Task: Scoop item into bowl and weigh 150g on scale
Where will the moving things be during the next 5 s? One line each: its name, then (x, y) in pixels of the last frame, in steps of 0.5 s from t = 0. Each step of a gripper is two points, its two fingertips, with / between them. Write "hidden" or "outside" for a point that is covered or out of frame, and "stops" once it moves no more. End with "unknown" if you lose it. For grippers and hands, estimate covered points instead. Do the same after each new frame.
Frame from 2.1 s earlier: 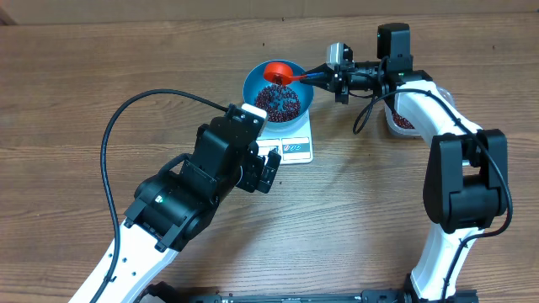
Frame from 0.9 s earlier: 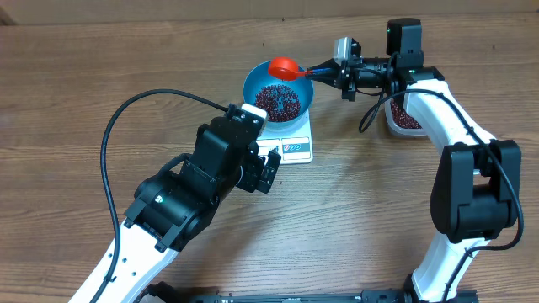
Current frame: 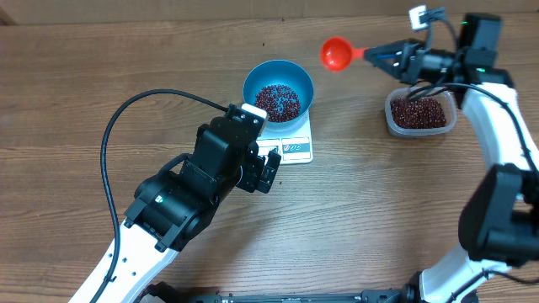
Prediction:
red measuring scoop: (341, 54) (384, 51) (432, 76) (445, 98) (435, 118) (436, 118) (429, 119) (420, 118) stops
robot's right gripper: (365, 55)/(365, 55) (409, 56)/(409, 56) (458, 80)/(458, 80) (445, 97)/(445, 97) (441, 109)/(441, 109) (443, 109)/(443, 109) (428, 111)/(428, 111) (417, 110)/(417, 110) (413, 110)/(413, 110) (420, 110)/(420, 110) (426, 111)/(426, 111)

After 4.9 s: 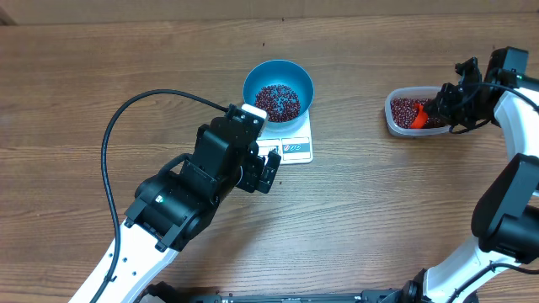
red measuring scoop: (419, 115) (419, 115) (420, 115) (416, 114) (413, 114) (414, 114) (414, 114) (416, 114) (422, 109) (426, 106) (426, 104)
robot's right gripper: (426, 111)/(426, 111) (427, 112)/(427, 112) (433, 113)/(433, 113) (426, 111)/(426, 111) (422, 111)/(422, 111) (426, 112)/(426, 112) (428, 114)/(428, 114) (433, 113)/(433, 113) (443, 110)/(443, 110) (444, 108)/(444, 108) (449, 108)/(449, 108)

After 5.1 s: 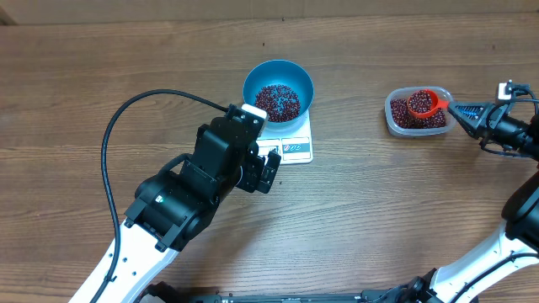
red measuring scoop: (425, 104) (424, 102) (412, 104) (373, 105) (334, 107) (302, 114) (295, 105) (295, 98) (297, 87) (291, 82) (289, 81)
robot's right gripper: (449, 108)/(449, 108) (448, 107)/(448, 107) (436, 108)/(436, 108) (390, 107)/(390, 107) (355, 105)/(355, 105) (327, 109)/(327, 109) (320, 100)/(320, 100) (319, 92)/(319, 92) (320, 82)/(320, 82) (310, 79)/(310, 79) (305, 81)/(305, 81)

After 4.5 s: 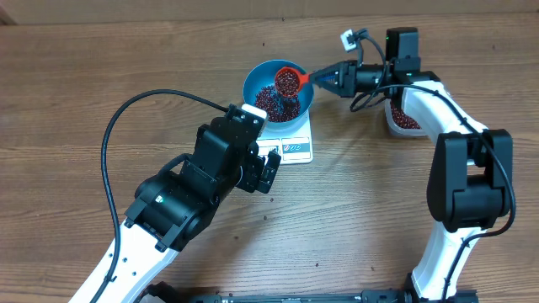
red measuring scoop: (291, 82) (289, 81) (286, 81) (285, 70) (285, 71) (313, 60) (359, 32) (393, 30) (414, 66) (430, 90) (427, 101)
robot's right gripper: (310, 79)/(310, 79) (305, 81)/(305, 81) (305, 83)/(305, 83) (304, 76)/(304, 76) (304, 77)/(304, 77) (310, 67)/(310, 67) (369, 39)/(369, 39) (424, 29)/(424, 29) (435, 62)/(435, 62) (451, 93)/(451, 93) (440, 104)/(440, 104)

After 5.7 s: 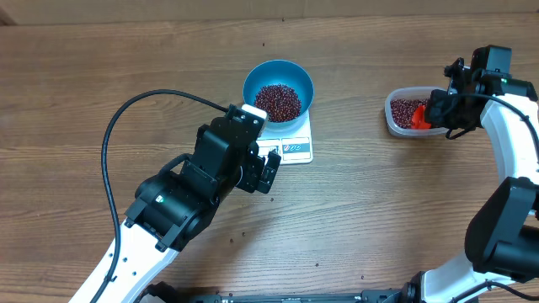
red measuring scoop: (423, 116) (418, 116) (412, 115) (409, 115) (408, 115) (407, 113) (405, 111) (407, 111) (408, 111) (412, 110) (414, 107)
robot's right gripper: (430, 117)/(430, 117) (419, 117)/(419, 117) (411, 118)/(411, 118) (411, 118)/(411, 118) (412, 118)/(412, 118) (416, 114)/(416, 114) (414, 113)/(414, 113) (425, 113)/(425, 113) (425, 113)/(425, 113) (433, 113)/(433, 113) (433, 109)/(433, 109)

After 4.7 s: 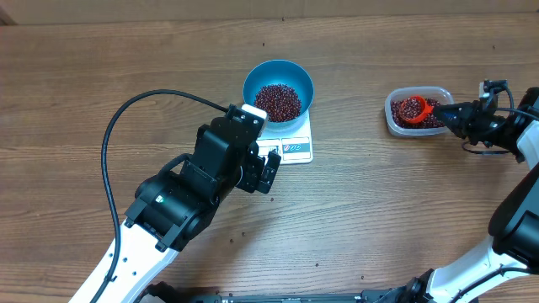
red measuring scoop: (415, 109) (413, 105) (421, 98) (421, 93) (410, 93) (375, 90) (352, 88) (327, 87) (304, 84) (293, 77) (294, 76)
robot's right gripper: (434, 111)/(434, 111) (433, 108)/(433, 108) (443, 105)/(443, 105) (444, 101)/(444, 101) (431, 100)/(431, 100) (395, 94)/(395, 94) (375, 90)/(375, 90) (346, 86)/(346, 86) (320, 83)/(320, 83) (313, 77)/(313, 77) (312, 77)/(312, 77)

